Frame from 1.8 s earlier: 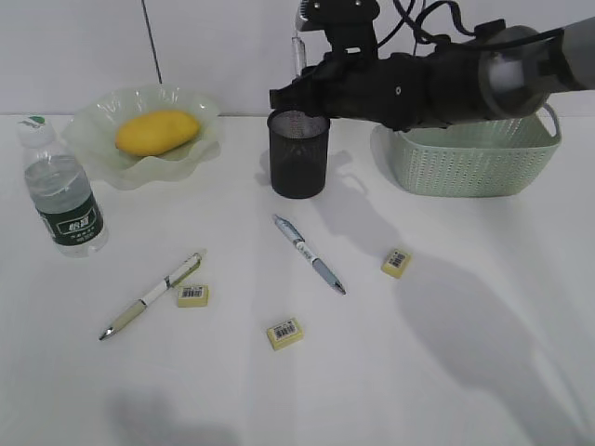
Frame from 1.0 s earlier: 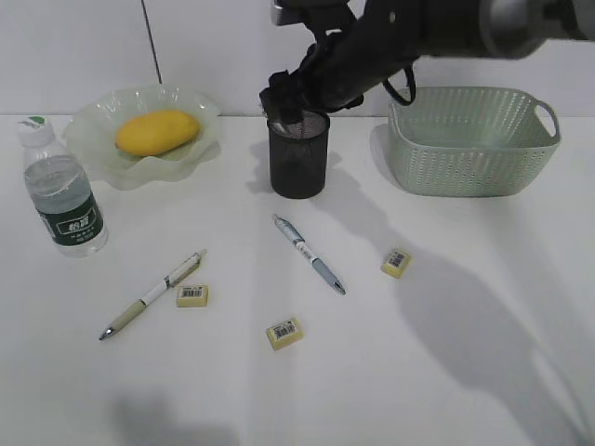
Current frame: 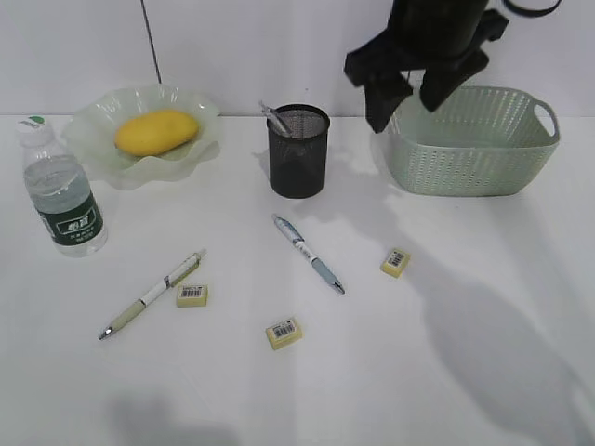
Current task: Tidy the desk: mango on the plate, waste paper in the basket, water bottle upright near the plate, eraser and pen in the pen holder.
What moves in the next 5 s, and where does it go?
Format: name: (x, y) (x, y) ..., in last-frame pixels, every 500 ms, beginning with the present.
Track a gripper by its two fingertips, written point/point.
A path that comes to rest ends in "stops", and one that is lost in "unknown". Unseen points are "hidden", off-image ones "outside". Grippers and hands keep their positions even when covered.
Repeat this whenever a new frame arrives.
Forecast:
robot's left gripper: outside outside outside outside outside (79, 173)/(110, 187) (116, 245)/(141, 261) (132, 268)/(156, 282) (138, 281)/(161, 294) (145, 277)/(160, 286) (146, 284)/(157, 291)
robot's right gripper: (375, 123)/(423, 106) (466, 220)/(518, 196) (580, 334)/outside outside outside stops

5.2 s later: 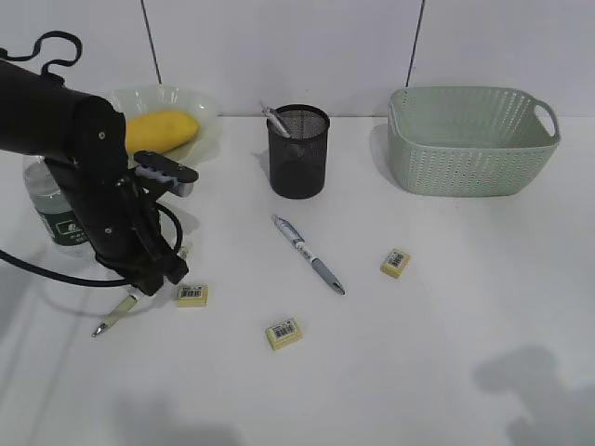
white and beige pen: (142, 289) (142, 239) (182, 160) (223, 80) (266, 43) (303, 59) (305, 108) (306, 137) stops
robot's left gripper: (146, 287)/(152, 291) (145, 231)/(153, 235) (184, 113)/(192, 114) (211, 17)/(220, 16) (261, 18)/(269, 17) (302, 50)/(310, 50) (296, 87)/(318, 90) (290, 44)/(330, 51) (226, 54)/(268, 68) (52, 112)/(95, 130) outside

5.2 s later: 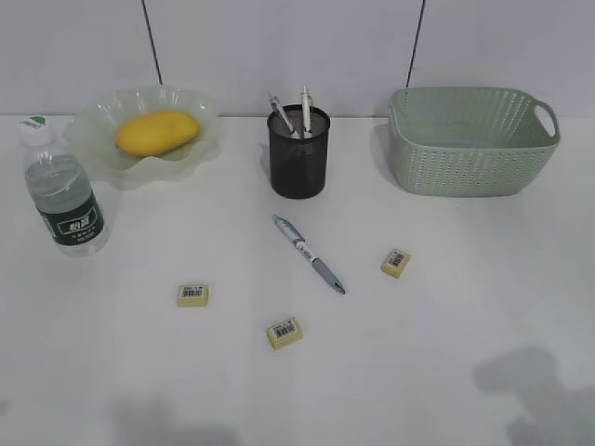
robot's right gripper: outside outside outside outside outside outside outside (590, 249)/outside (432, 207)/(482, 186) (323, 200)/(366, 178) (295, 231)/(325, 216)

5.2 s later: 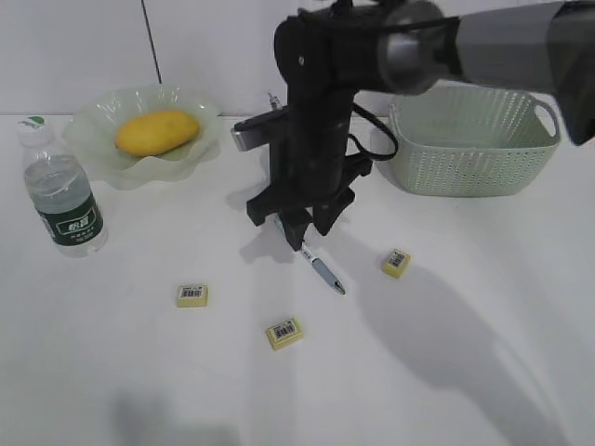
blue-grey pen: (309, 255) (309, 255) (309, 255) (314, 240) (322, 159) (329, 78) (325, 39) (302, 60) (303, 134) stops
robot's right gripper: (294, 240)/(318, 228) (293, 255)/(312, 245) (304, 256)/(315, 251) (308, 248)/(316, 244) (275, 130)/(284, 127) (325, 21)/(335, 18) (316, 23)/(325, 20) (298, 73)/(306, 71) (280, 97)/(309, 89) (283, 111)/(323, 97) (356, 145)/(398, 122)

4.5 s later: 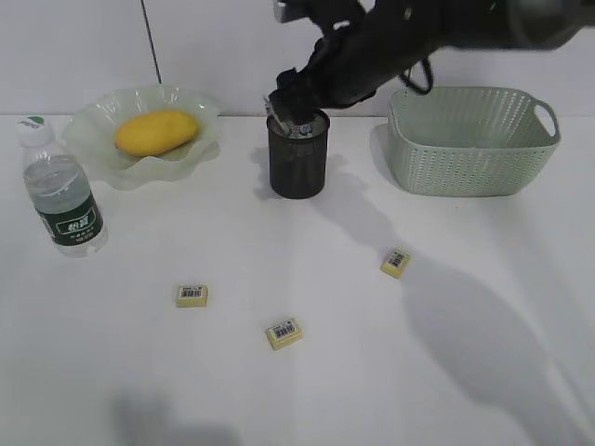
robot's left gripper: outside outside outside outside outside outside/(26, 195) (133, 229)/(156, 262) (184, 247)/(193, 281) (184, 253)/(189, 284) (189, 277)/(193, 311) (189, 288)/(191, 312)
robot's right gripper: (285, 111)/(325, 96) (359, 147)/(401, 123) (436, 197)/(484, 169) (569, 297)/outside outside outside stops

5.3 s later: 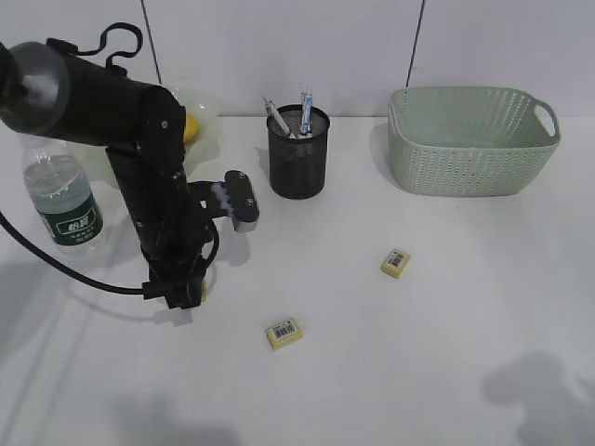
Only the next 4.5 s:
yellow eraser: (192, 292) (195, 233) hidden hidden hidden hidden hidden hidden hidden hidden
robot's left gripper: (190, 289)/(191, 303) (190, 245)/(193, 260) (243, 82)/(254, 95) (293, 78)/(306, 85) (291, 94)/(309, 103) (289, 74)/(315, 88) (199, 80)/(229, 96) outside/(22, 175) outside outside
robot's right gripper: outside outside outside outside outside outside outside outside outside (484, 283)/(533, 249)

